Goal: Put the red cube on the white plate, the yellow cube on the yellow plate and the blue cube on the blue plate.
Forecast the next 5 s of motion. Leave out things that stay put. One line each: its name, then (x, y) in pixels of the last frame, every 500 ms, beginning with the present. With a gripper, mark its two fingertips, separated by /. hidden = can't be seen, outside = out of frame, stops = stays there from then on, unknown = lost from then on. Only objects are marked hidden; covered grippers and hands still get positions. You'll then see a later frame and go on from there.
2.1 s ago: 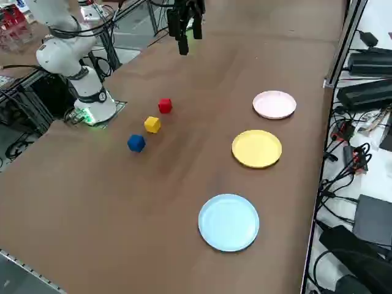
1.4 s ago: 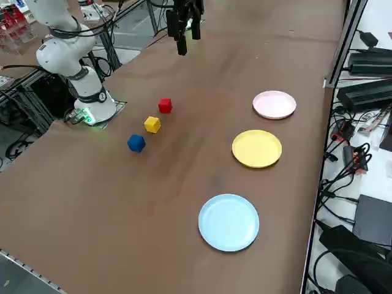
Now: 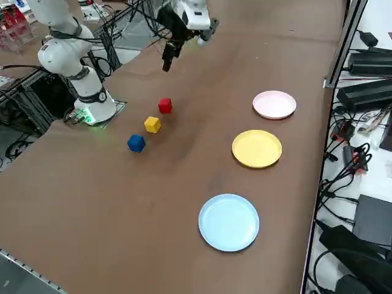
red cube: (165, 105) (165, 105) (165, 105) (165, 105) (165, 105) (165, 105) (165, 105) (178, 100) (204, 90) (230, 80) (252, 89)
gripper: (165, 69)/(176, 55) (165, 87)/(172, 74) (156, 94)/(163, 82) (161, 102)/(168, 91) (163, 107)/(169, 97) (162, 108)/(168, 98) (160, 111)/(165, 101) (162, 109)/(167, 102) (182, 94)/(188, 86) (224, 87)/(228, 78) (257, 101)/(260, 92)

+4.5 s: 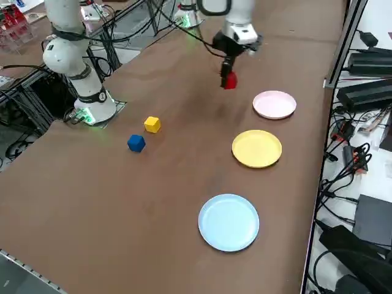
red cube: (230, 80) (252, 89) (268, 96) (268, 97) (268, 99) stops
gripper: (224, 87)/(228, 78) (257, 101)/(260, 92) (265, 103)/(267, 94) (264, 105)/(265, 96) (265, 106)/(268, 95) (266, 104)/(269, 92) (249, 85)/(255, 72) (207, 79)/(217, 67) (174, 95)/(186, 82) (157, 106)/(169, 94) (152, 115)/(164, 102)

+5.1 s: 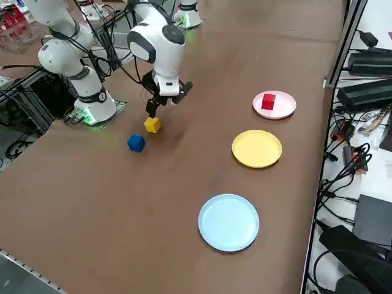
yellow cube: (153, 124) (153, 124) (153, 124) (153, 124) (153, 124) (161, 124) (190, 121) (218, 119) (239, 128) (257, 142) (257, 142)
gripper: (152, 117)/(163, 105) (147, 124)/(158, 112) (147, 127)/(158, 115) (148, 128)/(158, 116) (148, 132)/(158, 120) (151, 130)/(159, 121) (172, 118)/(180, 108) (210, 120)/(217, 109) (242, 144)/(247, 133) (254, 150)/(258, 139) (252, 152)/(257, 139)

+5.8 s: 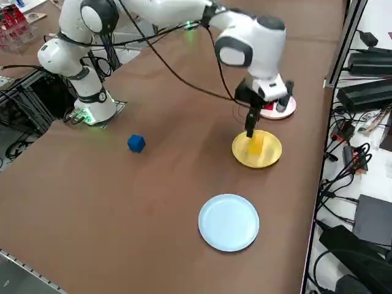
blue cube: (137, 143) (137, 143) (137, 143) (137, 143) (137, 143) (137, 143) (137, 143) (137, 143) (137, 143) (137, 143) (147, 133)
gripper: (249, 138)/(256, 122) (223, 105)/(234, 88) (183, 107)/(197, 91) (153, 127)/(168, 113) (137, 140)/(151, 125) (130, 147)/(143, 132) (130, 147)/(142, 133) (130, 149)/(142, 135) (131, 152)/(143, 138) (133, 151)/(142, 140) (138, 146)/(147, 135)

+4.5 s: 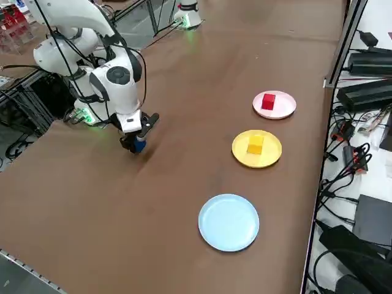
blue cube: (137, 143) (147, 133) (164, 131) (199, 152) (211, 176) (216, 201) (220, 215) (223, 218) (227, 221) stops
gripper: (133, 151)/(142, 140) (138, 146)/(147, 135) (158, 136)/(167, 124) (193, 159)/(202, 146) (218, 191)/(227, 177) (216, 222)/(226, 207) (213, 225)/(224, 210) (218, 228)/(232, 207) (219, 227)/(234, 206) (208, 198)/(224, 177) (184, 131)/(200, 111)

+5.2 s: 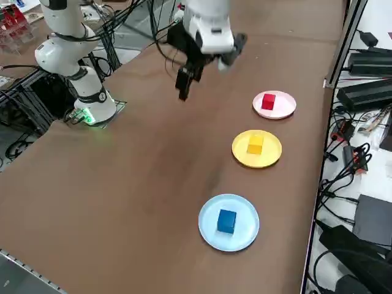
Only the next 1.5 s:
gripper: (183, 98)/(196, 79) (190, 65)/(202, 50) (203, 57)/(214, 43) (191, 50)/(202, 37)

